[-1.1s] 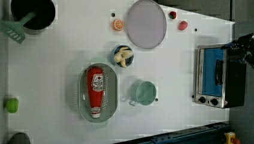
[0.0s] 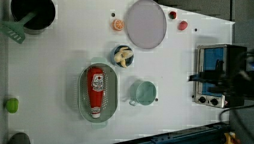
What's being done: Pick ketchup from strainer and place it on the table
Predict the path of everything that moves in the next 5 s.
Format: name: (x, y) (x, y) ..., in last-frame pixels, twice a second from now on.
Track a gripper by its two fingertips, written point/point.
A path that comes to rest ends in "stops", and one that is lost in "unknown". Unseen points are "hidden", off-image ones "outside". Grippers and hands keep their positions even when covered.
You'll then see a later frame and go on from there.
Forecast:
red ketchup bottle: (95, 91) (95, 91) (95, 91) (95, 91) (95, 91) (95, 90) (100, 86) (125, 77) (150, 68) (175, 61) (203, 62)
black robot gripper: (189, 78)/(197, 80) (147, 90)/(153, 92) (107, 99)/(112, 103) (96, 97)/(102, 100) (90, 97)/(100, 98) (87, 94)/(100, 95) (92, 89)/(106, 90) (117, 80)/(131, 81) (142, 71)/(156, 71) (167, 63)/(182, 64) (195, 62)/(209, 65)

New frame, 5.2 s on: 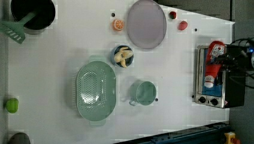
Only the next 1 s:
red ketchup bottle: (214, 63) (191, 69) (171, 74)
black robot gripper: (207, 62)/(219, 65) (186, 68)/(197, 71) (167, 74)/(176, 76)

